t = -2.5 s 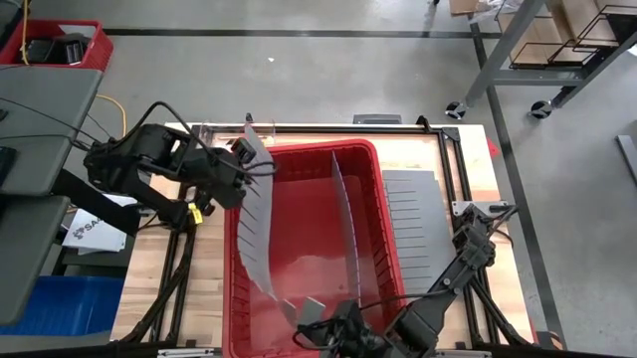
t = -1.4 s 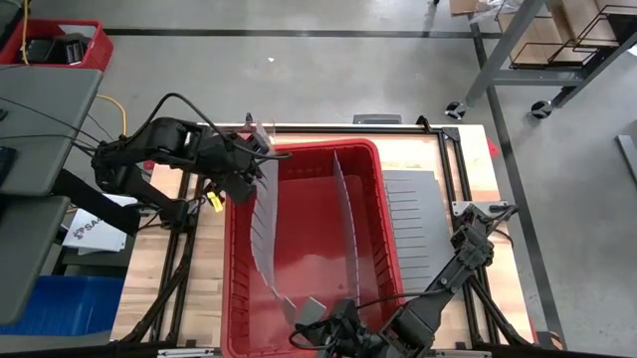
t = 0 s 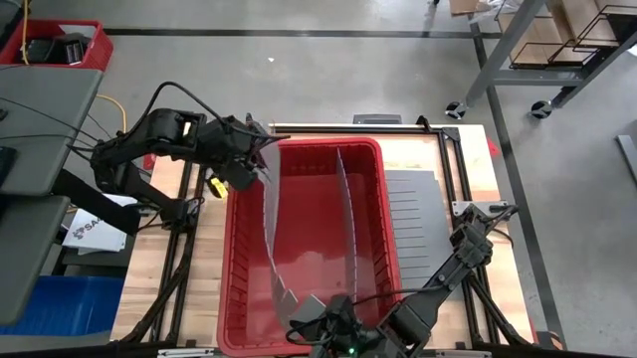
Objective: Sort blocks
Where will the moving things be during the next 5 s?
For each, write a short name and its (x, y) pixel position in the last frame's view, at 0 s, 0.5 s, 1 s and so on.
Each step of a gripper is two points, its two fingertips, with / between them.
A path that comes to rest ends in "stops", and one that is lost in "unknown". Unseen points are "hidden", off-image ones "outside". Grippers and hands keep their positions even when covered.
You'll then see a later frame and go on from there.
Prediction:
robot's right gripper: (289, 321)/(289, 321) (287, 324)/(287, 324) (283, 324)/(283, 324) (284, 323)/(284, 323) (282, 321)/(282, 321) (281, 322)/(281, 322) (278, 324)/(278, 324) stops

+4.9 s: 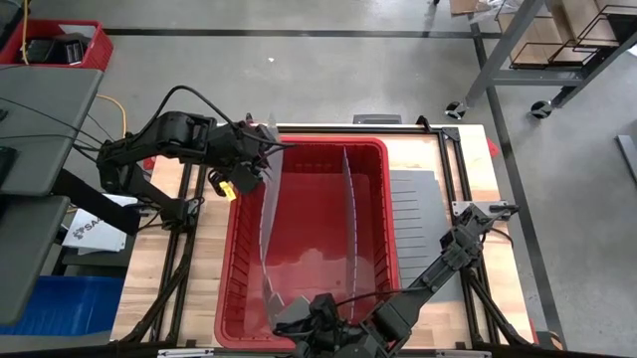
grey slotted divider: (267, 223) (268, 225) (268, 226) (266, 227) (264, 226) (265, 226) (264, 225) (262, 224) (260, 225) (256, 226) (250, 227)
robot's left gripper: (266, 167)/(266, 167) (265, 164)/(265, 164) (267, 161)/(267, 161) (268, 159)/(268, 159) (267, 160)/(266, 160) (268, 163)/(268, 163) (265, 165)/(265, 165) (265, 166)/(263, 168) (265, 163)/(261, 167) (263, 158)/(259, 165) (253, 157)/(251, 167)
robot's right gripper: (276, 325)/(276, 325) (276, 324)/(276, 324) (276, 323)/(276, 323) (267, 318)/(267, 318) (272, 324)/(272, 324) (273, 327)/(273, 327) (267, 331)/(267, 331) (274, 334)/(274, 334) (272, 333)/(272, 333) (274, 334)/(274, 334) (276, 339)/(276, 339)

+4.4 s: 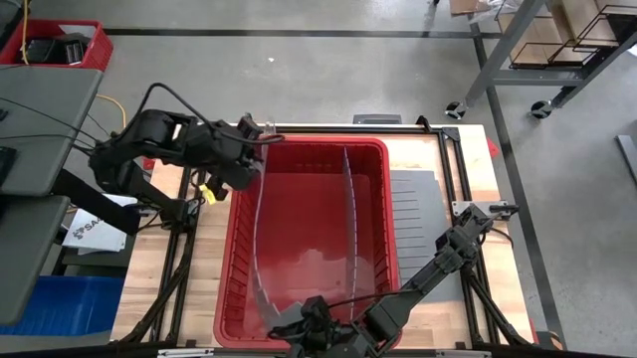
red plastic bin: (310, 241) (310, 241) (310, 243) (308, 245) (308, 245) (308, 245) (308, 245) (317, 245) (324, 243) stops
grey slotted divider: (257, 226) (250, 227) (259, 235) (276, 238) (277, 234) (277, 233) (278, 233) (285, 233) (294, 229) (301, 223) (296, 227)
grey slotted divider: (351, 235) (351, 235) (351, 236) (350, 237) (349, 237) (349, 237) (349, 237) (359, 239) (367, 243) stops
robot's left gripper: (263, 159)/(260, 166) (252, 156)/(250, 166) (270, 164)/(267, 173) (287, 157)/(284, 166) (240, 178)/(241, 180) (217, 163)/(217, 163) (218, 175)/(218, 175) (244, 170)/(244, 170) (245, 156)/(245, 156) (256, 152)/(259, 157) (277, 125)/(279, 138)
robot's right gripper: (274, 334)/(274, 334) (276, 338)/(276, 338) (287, 345)/(287, 345) (302, 334)/(302, 334) (308, 330)/(308, 330) (309, 331)/(309, 331) (309, 330)/(309, 330) (313, 329)/(313, 329) (313, 331)/(313, 331) (313, 329)/(313, 329) (307, 328)/(307, 328)

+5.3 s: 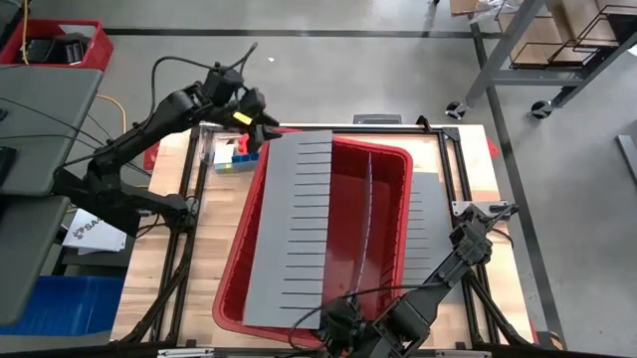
grey slotted divider: (293, 229) (298, 234) (303, 239) stops
robot's left gripper: (278, 125)/(280, 135) (259, 126)/(261, 137) (258, 144)/(259, 155) (251, 152)/(255, 162) (269, 185)/(271, 193) (263, 183)/(263, 183) (260, 180)/(260, 180) (261, 181)/(261, 181) (261, 178)/(261, 178) stops
robot's right gripper: (309, 332)/(309, 332) (312, 341)/(316, 333) (331, 289)/(342, 280) (319, 215)/(333, 213) (329, 194)/(342, 195) (335, 201)/(347, 201) (336, 206)/(347, 205) (328, 196)/(339, 195) (358, 199)/(359, 199) (349, 192)/(349, 192) (329, 213)/(329, 213)

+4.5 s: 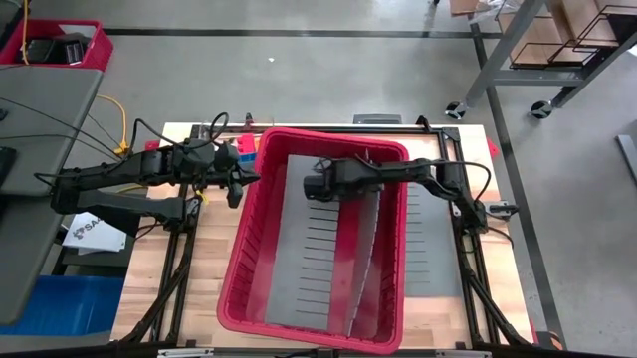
red plastic bin: (317, 238) (317, 238) (317, 238) (313, 238) (301, 238) stops
grey slotted divider: (307, 242) (307, 241) (307, 241) (298, 238) (287, 238) (274, 236) (268, 234) (263, 233) (260, 231) (258, 229) (252, 222)
grey slotted divider: (366, 243) (365, 242) (363, 242) (358, 242) (347, 246) stops
robot's left gripper: (261, 177)/(261, 177) (259, 175)/(259, 175) (255, 169)/(255, 169) (255, 169)/(255, 169) (255, 167)/(255, 167) (257, 159)/(257, 160) (272, 160)/(274, 169) (270, 142)/(274, 152) (257, 139)/(264, 148) (268, 142)/(276, 150) (272, 149)/(273, 149)
robot's right gripper: (349, 192)/(349, 192) (329, 213)/(329, 213) (350, 214)/(350, 214) (328, 206)/(328, 206) (310, 200)/(310, 200) (290, 199)/(290, 199) (273, 190)/(273, 190) (268, 184)/(268, 184) (259, 181)/(259, 181) stops

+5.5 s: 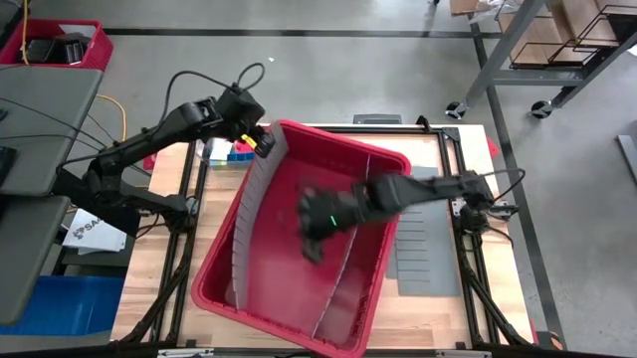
red plastic bin: (303, 236) (301, 234) (319, 237) (323, 234) (326, 235) stops
grey slotted divider: (245, 215) (241, 210) (266, 215) (271, 216) (289, 200) (300, 189) (300, 199) (302, 215) (305, 219) (304, 200) (309, 164)
grey slotted divider: (348, 246) (346, 244) (365, 241) (368, 236) (372, 240) (375, 244) stops
robot's left gripper: (267, 132)/(267, 132) (267, 129)/(267, 129) (275, 129)/(275, 129) (287, 129)/(287, 129) (296, 110)/(296, 110) (292, 112)/(292, 112) (288, 126)/(289, 127) (296, 147)/(298, 150) (317, 155)/(317, 155) (304, 140)/(304, 140) (288, 109)/(288, 109)
robot's right gripper: (295, 237)/(295, 237) (336, 325)/(336, 325) (374, 318)/(374, 318) (395, 310)/(395, 310) (360, 293)/(360, 293) (338, 269)/(338, 269) (333, 277)/(333, 277) (331, 279)/(331, 279) (328, 279)/(328, 279) (310, 269)/(310, 269) (299, 259)/(300, 258)

